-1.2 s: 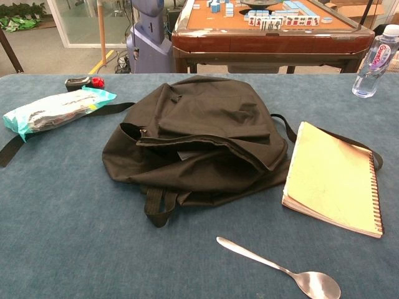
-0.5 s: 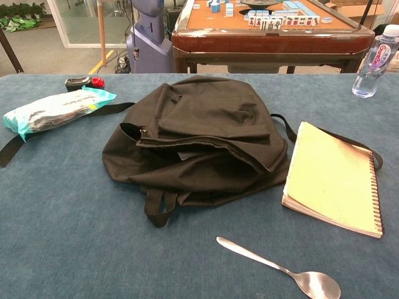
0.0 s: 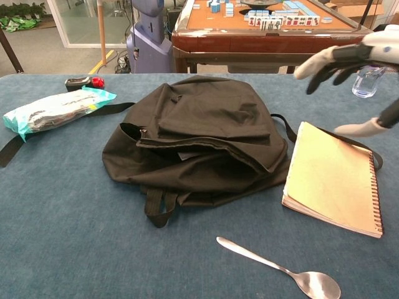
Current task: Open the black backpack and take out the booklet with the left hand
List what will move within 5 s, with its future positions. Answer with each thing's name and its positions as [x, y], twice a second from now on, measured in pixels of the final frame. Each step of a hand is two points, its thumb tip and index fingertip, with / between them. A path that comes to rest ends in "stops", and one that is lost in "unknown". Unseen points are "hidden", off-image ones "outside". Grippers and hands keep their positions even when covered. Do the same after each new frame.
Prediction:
black backpack: [197, 144] [197, 144] [197, 144] [197, 143] [198, 137] [202, 126] [203, 125] [202, 126] [201, 127] stops
left robot hand: outside outside outside outside outside [52, 80]/[79, 38] [136, 109]/[156, 80] [172, 131]/[189, 103] [183, 146]/[201, 112] [183, 153]/[204, 118] [181, 157]/[201, 126]
right robot hand: [335, 130]/[296, 77] [241, 153]/[210, 103] [202, 148]/[182, 117] [209, 112]/[198, 102] [227, 77]/[222, 67] [248, 43]/[247, 33] [249, 40]/[248, 30] [249, 43]/[248, 33] [249, 49]/[248, 38] [249, 52]/[249, 40] [250, 53]/[250, 41]

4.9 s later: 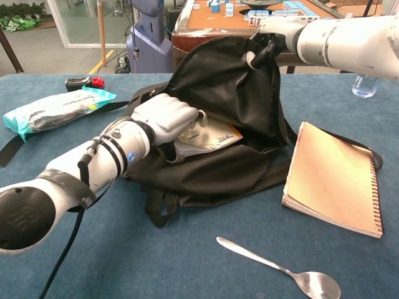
black backpack: [200, 130] [199, 130] [199, 129] [199, 128] [199, 126] [199, 126] [197, 132] [194, 140] [194, 145] stops
white booklet with yellow stripe: [196, 126] [193, 123] [192, 122] [192, 119] [193, 115] [180, 105] [154, 74] [103, 33] [62, 16] [94, 48] [130, 94]
left robot hand: [183, 157]/[203, 125] [175, 155]/[190, 131] [174, 152]/[183, 130] [172, 135]/[178, 123] [171, 116]/[174, 108] [150, 92]/[153, 80] [109, 44]/[111, 33] [48, 4]/[50, 0] [17, 0]/[22, 0] [73, 27]/[77, 20] [122, 81]/[123, 57]
right robot hand: [249, 53]/[249, 41] [251, 54]/[251, 42] [253, 56]/[253, 43] [254, 54]/[255, 42] [258, 50]/[259, 39] [262, 53]/[263, 42] [257, 64]/[257, 53] [244, 97]/[234, 72] [250, 119]/[223, 70] [293, 91]/[264, 39] [332, 83]/[306, 32]

